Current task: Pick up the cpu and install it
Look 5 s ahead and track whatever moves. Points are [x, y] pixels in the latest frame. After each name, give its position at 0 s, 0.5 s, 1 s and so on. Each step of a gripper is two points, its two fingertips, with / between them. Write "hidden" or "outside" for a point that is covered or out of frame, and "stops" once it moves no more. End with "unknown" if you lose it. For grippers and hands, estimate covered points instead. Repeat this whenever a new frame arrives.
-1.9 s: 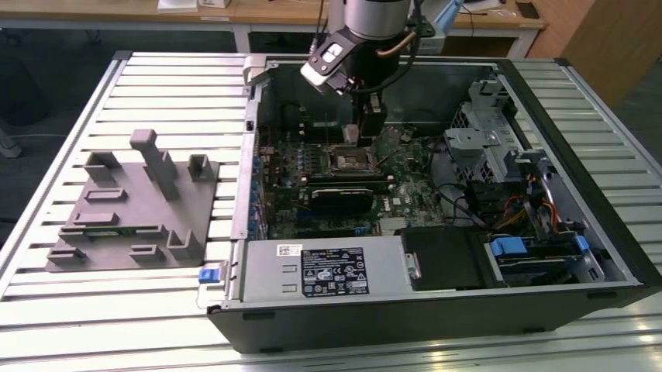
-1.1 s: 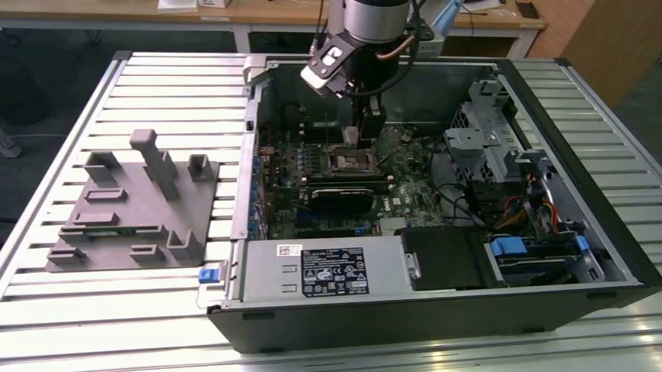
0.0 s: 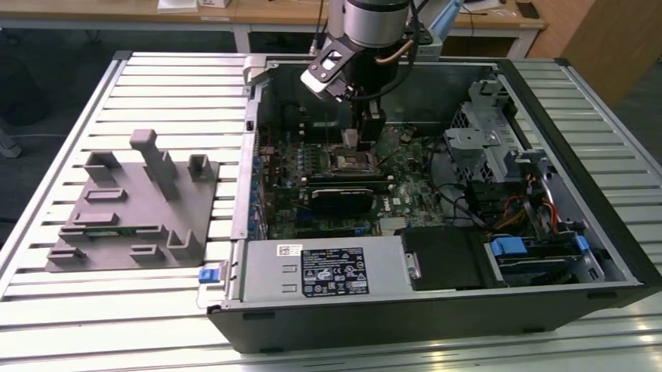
square silver CPU: [356, 137] [355, 139] [355, 140] [355, 141] [354, 143] [353, 145] [352, 148] [352, 151] stops
gripper: [362, 156]/[358, 137] [362, 157]/[358, 138] [361, 156]/[357, 137] [360, 158]/[356, 140] [360, 162]/[356, 143] [358, 162]/[355, 144] [358, 165]/[354, 146] stops

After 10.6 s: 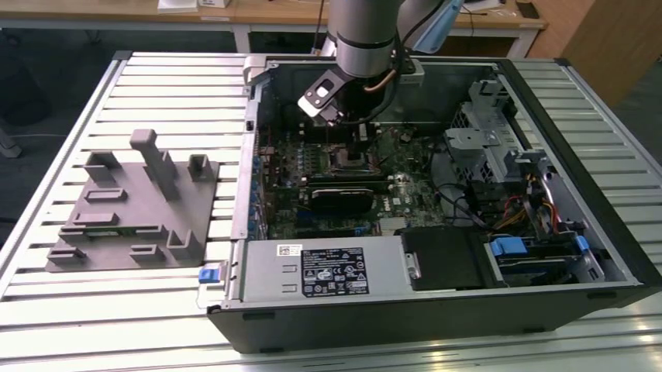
gripper: [355, 166]/[352, 153] [354, 163]/[353, 157] [353, 159]/[353, 159] [353, 159]/[353, 159] [353, 158]/[353, 158] [354, 157]/[354, 157] stops

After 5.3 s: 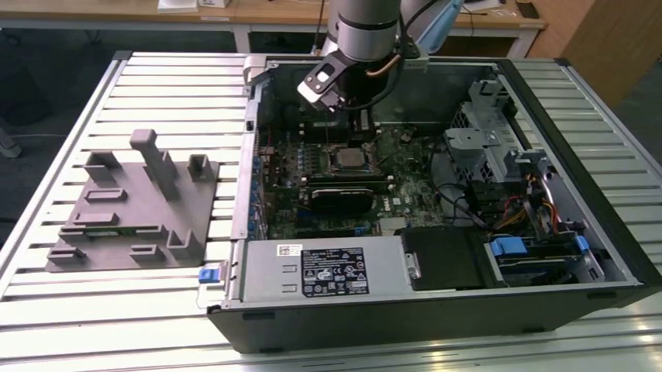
gripper: [354, 151]/[354, 151] [355, 149]/[355, 149] [355, 150]/[355, 150] [355, 150]/[355, 150] [355, 147]/[355, 146] [356, 141]/[356, 141] [356, 138]/[356, 138] [357, 139]/[357, 139] [357, 139]/[357, 139] [357, 135]/[357, 135] [363, 135]/[363, 135]

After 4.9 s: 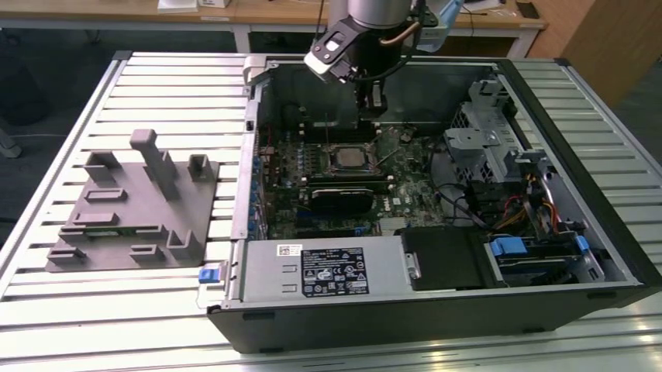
gripper: [362, 135]/[362, 135] [366, 135]/[365, 135] [368, 135]/[368, 135] [372, 135]/[372, 135] [374, 135]/[374, 135] [376, 135]/[376, 135] [378, 135]/[378, 135] [379, 135]/[379, 134] stops

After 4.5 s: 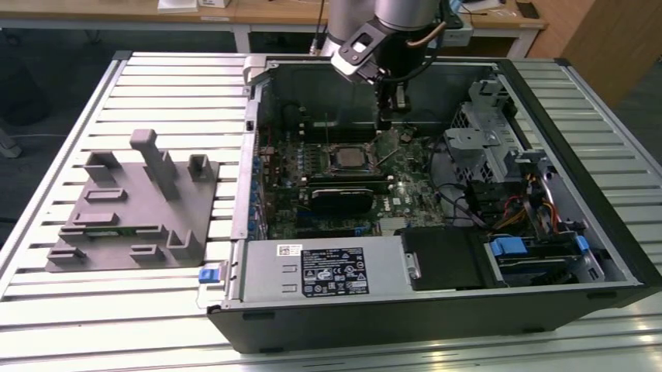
gripper: [382, 135]/[382, 135] [384, 135]/[384, 135] [387, 136]/[387, 136] [392, 137]/[392, 137] [396, 138]/[396, 137] [399, 138]/[399, 138] [402, 139]/[402, 139] [404, 139]/[404, 138] stops

